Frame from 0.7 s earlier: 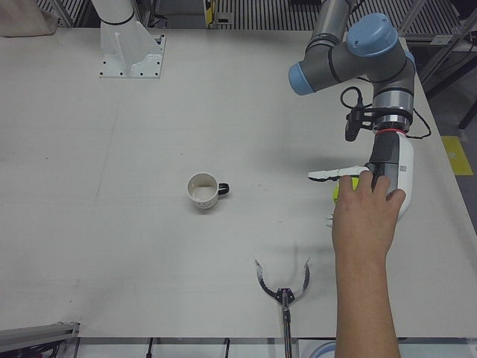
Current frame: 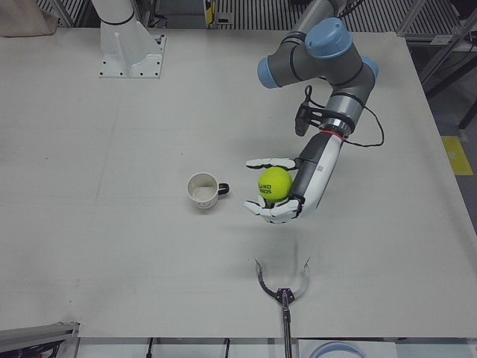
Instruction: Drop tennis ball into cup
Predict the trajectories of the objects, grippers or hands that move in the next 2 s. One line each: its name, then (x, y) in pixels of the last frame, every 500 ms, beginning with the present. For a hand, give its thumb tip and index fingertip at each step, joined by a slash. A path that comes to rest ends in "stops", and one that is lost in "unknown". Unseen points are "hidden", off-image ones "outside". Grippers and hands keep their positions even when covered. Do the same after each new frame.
yellow tennis ball: (275, 184) (251, 185) (228, 186) (204, 187) (202, 192)
five-fingered robot hand: (247, 164)/(244, 204) (227, 156)/(225, 209) (208, 149)/(205, 214) (189, 141)/(186, 219) (187, 145)/(184, 219)

